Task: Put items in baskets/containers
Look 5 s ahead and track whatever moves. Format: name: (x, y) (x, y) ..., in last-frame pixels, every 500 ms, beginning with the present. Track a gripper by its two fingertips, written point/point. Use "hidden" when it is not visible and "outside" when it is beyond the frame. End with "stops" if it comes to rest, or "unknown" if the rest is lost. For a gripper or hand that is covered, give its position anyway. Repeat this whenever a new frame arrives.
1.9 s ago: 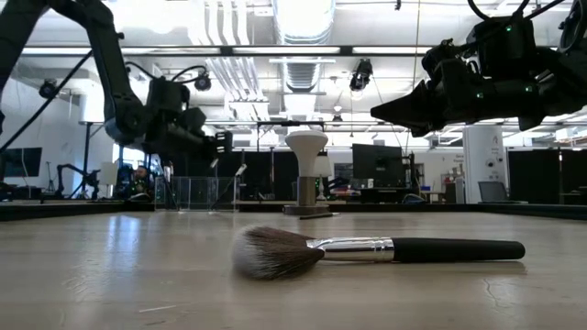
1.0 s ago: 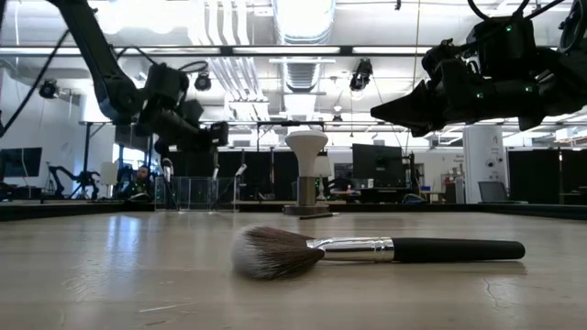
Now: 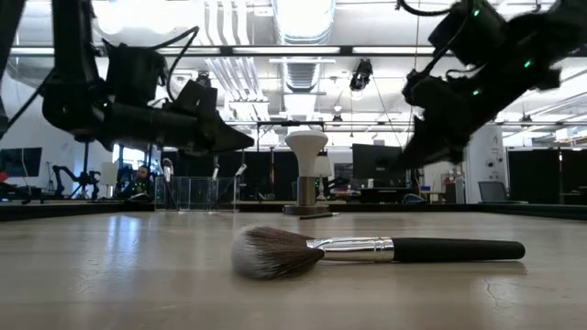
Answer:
thin black makeup brush: hidden hidden hidden hidden hidden (553, 178) (395, 135) (353, 91) (343, 65) (337, 71) (330, 78)
robot's left gripper: (252, 143)/(252, 143) (268, 143)/(268, 143) (268, 144)/(268, 144) (268, 145)/(268, 145) (266, 146)/(266, 146) (262, 150)/(262, 150) (282, 113)/(282, 113) (327, 80)/(327, 67) (339, 61)/(340, 47) (349, 49)/(349, 48) (345, 54)/(345, 53)
robot's right gripper: (390, 171)/(390, 171) (548, 169)/(548, 169) outside outside outside (519, 173)/(520, 173) (379, 114)/(380, 115) (343, 49)/(343, 50) (339, 31)/(339, 32) (339, 26)/(339, 27) (339, 28)/(340, 37)

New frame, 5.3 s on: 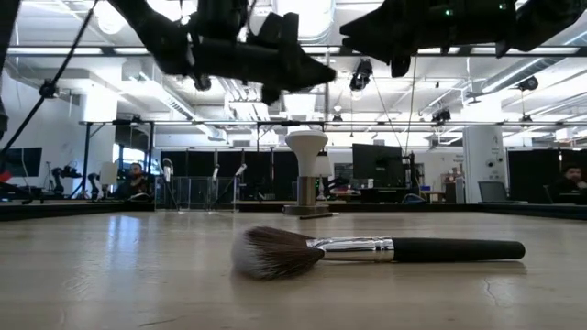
thin black makeup brush: (327, 82) (252, 108) (211, 146) (204, 170) (204, 179) (205, 186) stops
robot's left gripper: (330, 76)/(330, 76) (253, 86)/(253, 86) (206, 133)/(207, 133) (207, 160)/(207, 160) (203, 168)/(206, 167) (208, 147)/(210, 147) (208, 129)/(208, 129) (190, 128)/(190, 128) (98, 135)/(98, 135) outside outside
robot's right gripper: (339, 32)/(341, 42) (347, 65)/(348, 68) (349, 72)/(349, 73) (350, 73)/(350, 73) (350, 75)/(350, 75) (352, 78)/(352, 79) (356, 88)/(356, 89) (363, 97)/(363, 97) (366, 102)/(366, 103) (369, 106)/(369, 107) (369, 106)/(369, 107)

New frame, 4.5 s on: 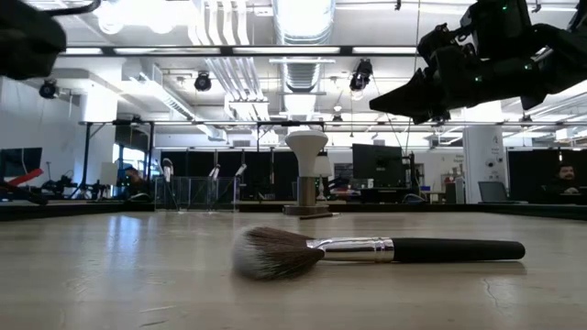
thin black makeup brush: hidden hidden hidden hidden (134, 136) (186, 125) (211, 126) (211, 143) (207, 163) (203, 183) (203, 185)
robot's left gripper: outside outside outside outside (142, 116)/(142, 116) (207, 99)/(207, 99) (218, 109)/(218, 109) (216, 142)/(216, 142) (206, 154)/(206, 154) (206, 154)/(209, 153) (223, 132)/(223, 132)
robot's right gripper: (369, 106)/(369, 107) (369, 106)/(369, 107) (369, 106)/(369, 107) (369, 106)/(369, 106) (368, 103)/(368, 103) (368, 103)/(368, 103) (367, 101)/(367, 101) (366, 98)/(366, 98) (363, 94)/(363, 94) (365, 102)/(365, 102) (365, 119)/(365, 119)

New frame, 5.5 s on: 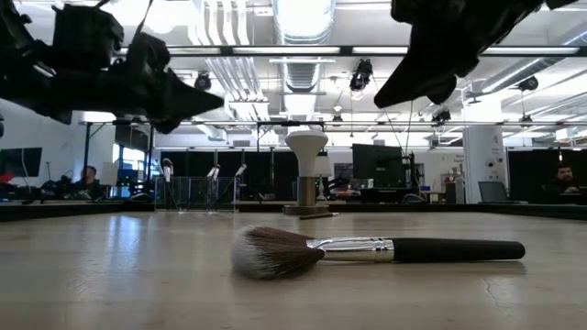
large powder brush: (378, 251) (378, 251) (382, 250) (364, 208) (316, 114) (281, 31) (273, 10) (273, 8) (268, 16) (251, 60) (238, 116)
robot's left gripper: (222, 103)/(222, 103) (217, 94)/(217, 94) (216, 95)/(216, 95) (217, 97)/(217, 97) (198, 63)/(198, 63) (224, 46)/(222, 38) (267, 18)/(263, 2) (277, 11)/outside (283, 1)/outside (263, 58)/(265, 54) (238, 129)/(241, 128)
robot's right gripper: (378, 105)/(378, 105) (450, 187)/(446, 188) (492, 268)/(475, 259) (472, 235)/(470, 234) (347, 153)/(347, 154) (292, 63)/(292, 65) (282, 40)/(282, 42) (283, 44)/(283, 46) (283, 44)/(283, 46) (296, 74)/(297, 82) (307, 92)/(307, 92)

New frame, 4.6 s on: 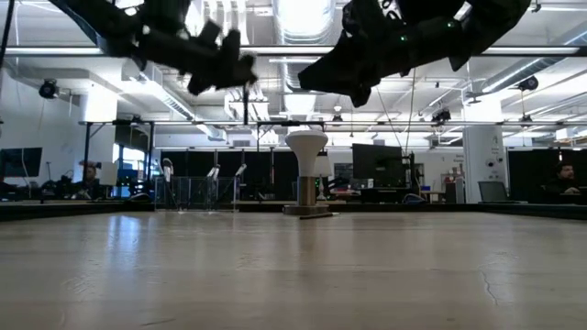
large powder brush: (245, 79) (236, 126) (232, 163) (231, 174) (231, 179) stops
robot's left gripper: (254, 80)/(256, 77) (239, 135)/(242, 134) (237, 157)/(240, 157) (233, 164)/(239, 163) (231, 154)/(238, 153) (232, 137)/(233, 136) (231, 132)/(231, 132) (235, 126)/(235, 126) (235, 128)/(235, 128) (230, 137)/(230, 137) (231, 131)/(231, 131)
robot's right gripper: (300, 79)/(301, 85) (307, 91)/(307, 91) (307, 91)/(307, 91) (307, 91)/(307, 91) (307, 91)/(307, 91) (316, 113)/(316, 113) (329, 139)/(329, 139) (342, 153)/(342, 153) (361, 170)/(369, 174) (368, 173)/(383, 179) (342, 199)/(359, 203)

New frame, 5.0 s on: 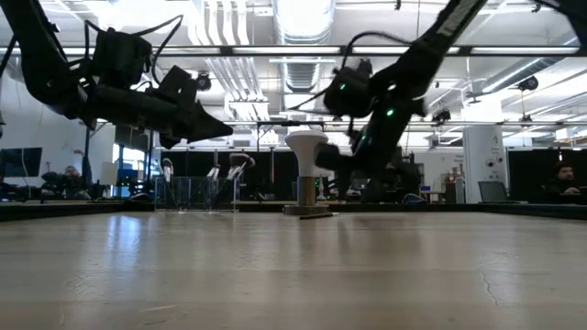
thin black makeup brush: (319, 216) (319, 216) (348, 216) (362, 215) (369, 185) (350, 115) (325, 54) (324, 45) (321, 44) (319, 42) (305, 49)
robot's left gripper: (231, 131)/(231, 131) (229, 134)/(229, 134) (229, 135)/(229, 135) (229, 135)/(229, 135) (231, 132)/(231, 130) (261, 73)/(261, 62) (300, 59)/(301, 47) (311, 32)/(312, 20) (315, 26)/(317, 14) (327, 25)/(328, 17) (311, 37)/(311, 36)
robot's right gripper: (342, 199)/(359, 203) (329, 214)/(345, 215) (334, 216)/(337, 216) (337, 221)/(338, 221) (348, 187)/(349, 187) (332, 97)/(332, 98) (313, 27)/(313, 28) (312, 14)/(313, 15) (315, 5)/(315, 5) (315, 2)/(315, 3) (316, 8)/(316, 11)

